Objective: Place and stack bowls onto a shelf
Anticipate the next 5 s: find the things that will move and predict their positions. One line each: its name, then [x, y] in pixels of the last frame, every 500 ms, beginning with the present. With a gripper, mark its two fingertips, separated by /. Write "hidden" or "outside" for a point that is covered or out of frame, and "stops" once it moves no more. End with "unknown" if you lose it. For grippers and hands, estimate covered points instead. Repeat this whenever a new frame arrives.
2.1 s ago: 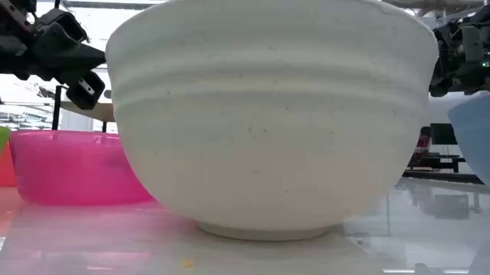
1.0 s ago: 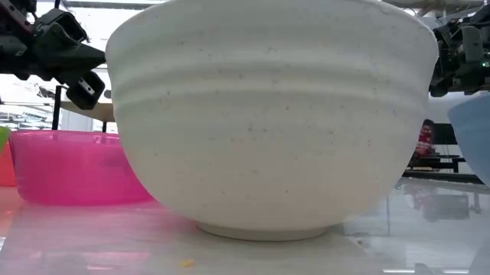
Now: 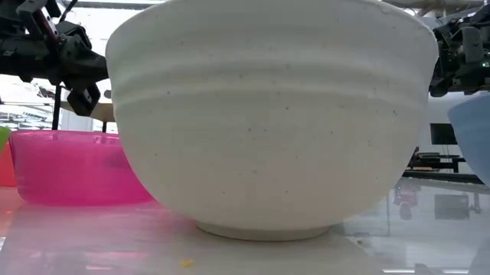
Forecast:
robot's left gripper: [122, 70]/[122, 70] [126, 71]/[126, 71] [127, 68]/[127, 68] [130, 74]/[130, 74] [127, 23]/[125, 17] outside outside outside outside stops
robot's right gripper: [378, 83]/[371, 94] [377, 74]/[372, 96] [375, 75]/[372, 99] [374, 75]/[372, 98] [375, 53]/[373, 77] [387, 18]/[386, 48] outside/[385, 12] [340, 47]/[356, 58] [324, 114]/[342, 119] [313, 147]/[329, 148] [329, 164]/[333, 165]

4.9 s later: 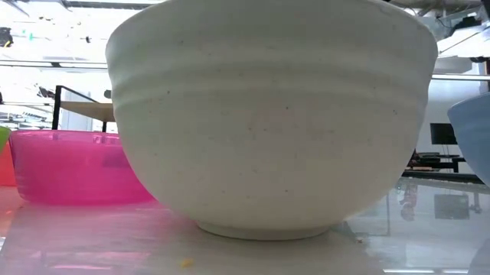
robot's right gripper: [324, 163]/[333, 164] [347, 131]/[347, 131] [285, 17]/[285, 17] [240, 53]/[241, 53] [233, 94]/[234, 95] [241, 100]/[243, 102] [233, 93]/[240, 98] [248, 60]/[252, 63] [259, 89]/[259, 89] [228, 88]/[228, 88] [216, 71]/[217, 72]

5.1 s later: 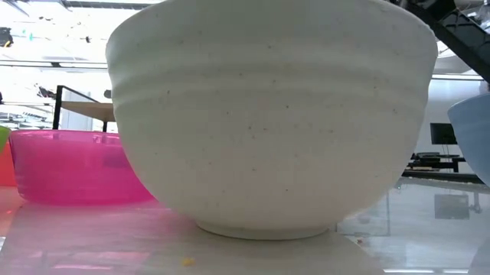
robot's right gripper: [225, 74]/[225, 74] [227, 103]/[227, 103] [198, 93]/[199, 93] [207, 88]/[207, 88] [187, 71]/[187, 71] [209, 95]/[209, 95] [194, 80]/[194, 81] [253, 60]/[254, 62] [355, 39]/[360, 52] outside outside

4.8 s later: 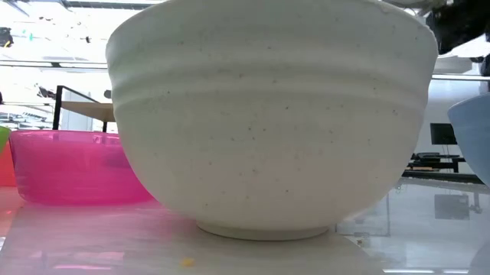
robot's right gripper: outside outside [355, 61]/[355, 62] [243, 38]/[244, 39] [199, 55]/[200, 55] [191, 72]/[191, 73] [189, 72]/[191, 75] [189, 65]/[194, 75] [188, 38]/[193, 46] [181, 60]/[182, 61] [216, 49]/[217, 50]

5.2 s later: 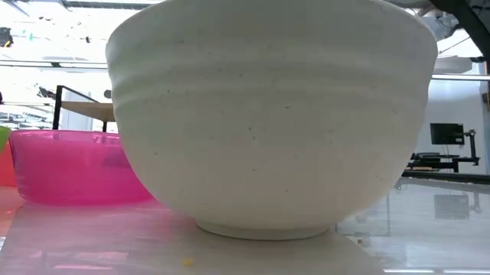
robot's right gripper: [252, 55]/[256, 60] [244, 95]/[260, 103] [234, 124]/[256, 132] [230, 146]/[250, 154] [242, 138]/[243, 139] [216, 18]/[216, 19] [209, 50]/[209, 51] [207, 64]/[207, 64] [206, 71]/[207, 72] [202, 72]/[204, 74] [202, 58]/[209, 66]

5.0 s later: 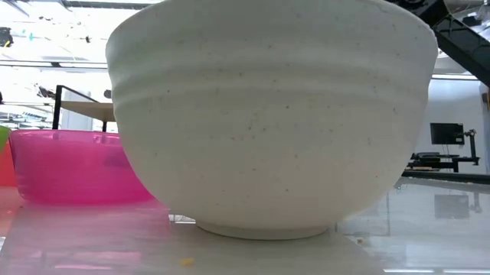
robot's right gripper: [202, 58]/[209, 66] [206, 61]/[213, 67] [205, 64]/[212, 70] [202, 74]/[209, 79] [205, 74]/[205, 74] [212, 73]/[212, 74] [218, 60]/[219, 61] [216, 62]/[219, 64] [214, 58]/[221, 64] [212, 62]/[212, 62] [213, 55]/[213, 55]

